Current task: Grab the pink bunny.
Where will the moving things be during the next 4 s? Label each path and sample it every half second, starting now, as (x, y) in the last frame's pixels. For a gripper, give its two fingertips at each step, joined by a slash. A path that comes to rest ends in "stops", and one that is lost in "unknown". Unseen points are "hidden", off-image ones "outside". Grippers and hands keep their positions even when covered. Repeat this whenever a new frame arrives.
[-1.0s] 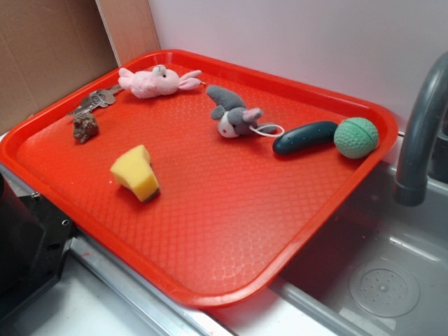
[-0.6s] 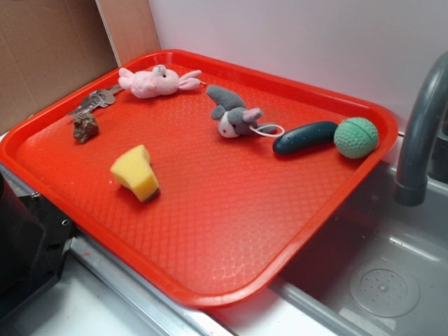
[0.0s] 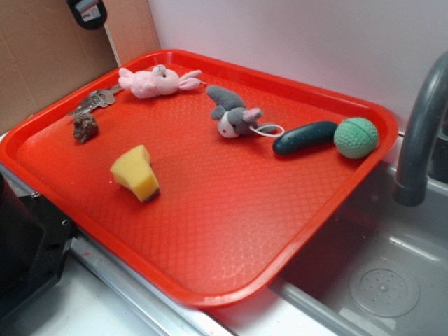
pink plush bunny: (158, 82) (158, 82) (158, 82) (158, 81) (158, 80) (160, 80) (152, 83) (122, 74) (69, 3)
robot's right gripper: outside/(101, 15) outside/(101, 15) (106, 33)/(114, 59) (138, 57)/(142, 83) (148, 68)/(151, 94) (163, 75)/(165, 101) (162, 84)/(165, 104) (122, 61)/(129, 78) outside

